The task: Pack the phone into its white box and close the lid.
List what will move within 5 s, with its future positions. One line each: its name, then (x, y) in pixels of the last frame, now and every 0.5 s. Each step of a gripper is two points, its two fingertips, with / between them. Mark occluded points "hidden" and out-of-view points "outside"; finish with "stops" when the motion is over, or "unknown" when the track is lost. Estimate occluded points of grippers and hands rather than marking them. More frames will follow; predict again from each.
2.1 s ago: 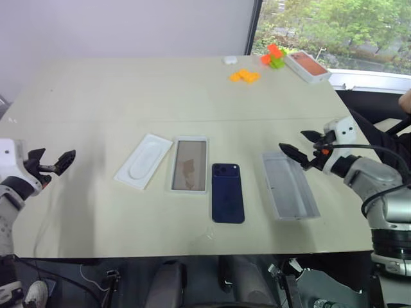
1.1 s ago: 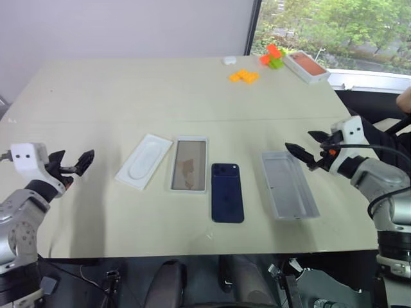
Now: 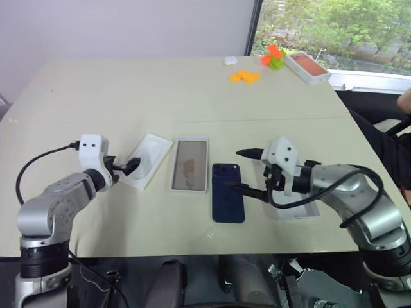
white moulded insert tray: (145, 161) (145, 160) (140, 150) (146, 136) (182, 146) (187, 158) (190, 161) (192, 163) stops
left gripper: (140, 158)/(116, 157) (137, 164)/(127, 168) (127, 157)/(125, 161) (133, 143)/(131, 149) (169, 151)/(167, 157) (175, 162)/(173, 167) (179, 161)/(176, 167) (182, 159)/(178, 167) (179, 155)/(173, 162) (171, 174)/(161, 171) (163, 194)/(148, 179)
right gripper: (226, 184)/(236, 153) (218, 185)/(230, 155) (216, 185)/(227, 154) (215, 187)/(225, 155) (216, 185)/(227, 153) (217, 184)/(229, 153) (217, 184)/(229, 153) (217, 184)/(229, 153) (215, 184)/(227, 153) (204, 180)/(212, 160) (193, 175)/(197, 168)

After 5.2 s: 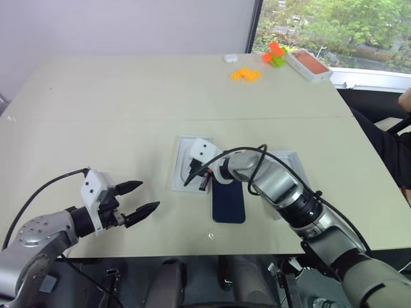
left gripper: (160, 202)/(143, 182) (160, 202)/(144, 182) (159, 202)/(143, 182) (159, 201)/(142, 181) (161, 200)/(143, 181) (160, 200)/(143, 182) (159, 195)/(141, 178) (163, 198)/(145, 183) (163, 201)/(152, 191) (159, 198)/(155, 195) (156, 198)/(154, 196)
right gripper: (189, 173)/(191, 171) (190, 181)/(191, 179) (188, 175)/(190, 173) (186, 165)/(187, 163) (188, 147)/(190, 145) (195, 137)/(196, 136) (218, 165)/(219, 164) (224, 172)/(226, 171) (215, 180)/(216, 178) (205, 184)/(207, 182) (199, 187)/(200, 184)

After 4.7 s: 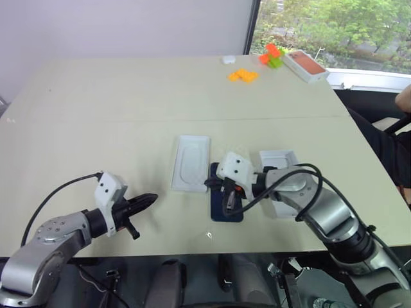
white moulded insert tray: (191, 164) (192, 164) (191, 165) (192, 136) (211, 132) (197, 135) (195, 141) stops
white phone box base: (191, 164) (192, 164) (191, 165) (192, 137) (211, 133) (197, 135) (195, 141) stops
dark blue phone: (227, 193) (227, 193) (227, 193) (227, 193) (227, 193) (227, 193) (227, 193) (226, 197) (222, 206) (221, 210) (221, 210)
left gripper: (158, 196)/(156, 195) (155, 198)/(153, 197) (153, 198)/(151, 197) (153, 195)/(152, 194) (156, 191)/(154, 191) (157, 191)/(156, 190) (160, 192)/(158, 192) (163, 195)/(161, 194) (166, 195)/(164, 194) (170, 195)/(168, 194) (193, 207)/(181, 200)
right gripper: (204, 184)/(205, 182) (195, 190)/(196, 186) (189, 193)/(191, 189) (190, 167)/(191, 164) (208, 159)/(209, 156) (196, 162)/(198, 156) (209, 164)/(211, 156) (230, 162)/(231, 159) (228, 171)/(229, 169) (233, 173)/(234, 171) (241, 201)/(243, 200)

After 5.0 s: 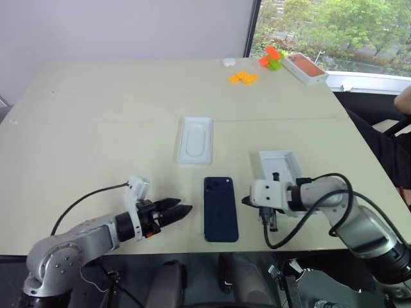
dark blue phone: (221, 210) (215, 208) (210, 210) (205, 212) (202, 213) (203, 215) (201, 215) (197, 212) (191, 206) (184, 200) (182, 199)
left gripper: (193, 207)/(181, 200) (195, 201)/(189, 207) (197, 202)/(190, 208) (199, 202)/(191, 209) (199, 204)/(191, 210) (193, 208)/(188, 213) (193, 208)/(188, 213) (192, 207)/(188, 213) (192, 207)/(188, 212) (193, 206)/(188, 211) (191, 203)/(185, 209)
right gripper: (241, 201)/(243, 200) (230, 208)/(231, 206) (225, 209)/(226, 207) (221, 210)/(222, 208) (221, 212)/(222, 210) (237, 220)/(238, 218) (230, 230)/(232, 228) (223, 231)/(224, 229) (214, 227)/(215, 226) (205, 224)/(207, 222) (205, 214)/(206, 212)

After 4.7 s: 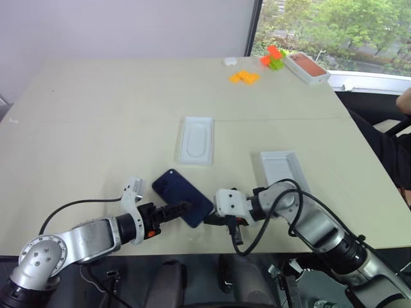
white moulded insert tray: (195, 141) (195, 141) (195, 141) (196, 140) (196, 139) (196, 139) (196, 139) (196, 139) (196, 139) (198, 138) (204, 154)
white phone box base: (195, 141) (195, 141) (195, 141) (196, 140) (196, 139) (196, 139) (196, 139) (196, 139) (196, 139) (198, 138) (204, 154)
dark blue phone: (183, 199) (182, 199) (181, 197) (183, 194) (184, 193) (184, 192) (186, 191) (186, 192) (172, 181) (161, 178) (156, 169)
left gripper: (192, 205)/(187, 210) (190, 202)/(184, 209) (187, 199)/(180, 207) (185, 194)/(179, 202) (187, 192)/(180, 200) (188, 196)/(181, 203) (185, 200)/(181, 204) (183, 202)/(179, 206) (168, 193)/(165, 198) (156, 192)/(154, 196) (152, 183)/(150, 187)
right gripper: (203, 223)/(204, 221) (207, 208)/(208, 206) (205, 204)/(206, 202) (198, 210)/(200, 208) (199, 206)/(200, 205) (199, 205)/(201, 203) (200, 203)/(201, 201) (202, 201)/(203, 199) (210, 181)/(211, 176) (202, 169)/(204, 156) (208, 184)/(209, 174)

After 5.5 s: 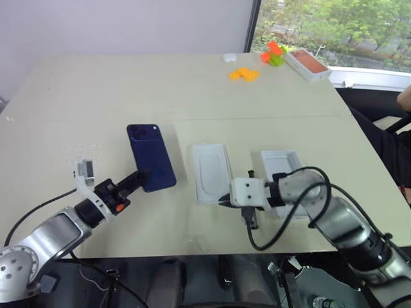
white moulded insert tray: (213, 174) (211, 183) stops
white phone box base: (213, 175) (211, 184) stops
dark blue phone: (152, 158) (175, 161) (199, 175) (207, 178) (209, 181) (210, 183) stops
left gripper: (149, 171)/(147, 176) (171, 174)/(168, 179) (193, 185)/(191, 189) (202, 189)/(199, 193) (203, 188)/(198, 194) (204, 188)/(196, 194) (195, 190)/(187, 195) (172, 176)/(163, 177) (157, 168)/(148, 165) (177, 183)/(170, 177) (190, 187)/(188, 186)
right gripper: (218, 204)/(218, 200) (218, 216)/(219, 202) (234, 204)/(235, 185) (234, 199)/(236, 181) (235, 197)/(237, 179) (235, 195)/(237, 177) (236, 192)/(238, 175) (236, 186)/(239, 169) (240, 180)/(244, 165) (255, 175)/(259, 167) (254, 182)/(258, 173)

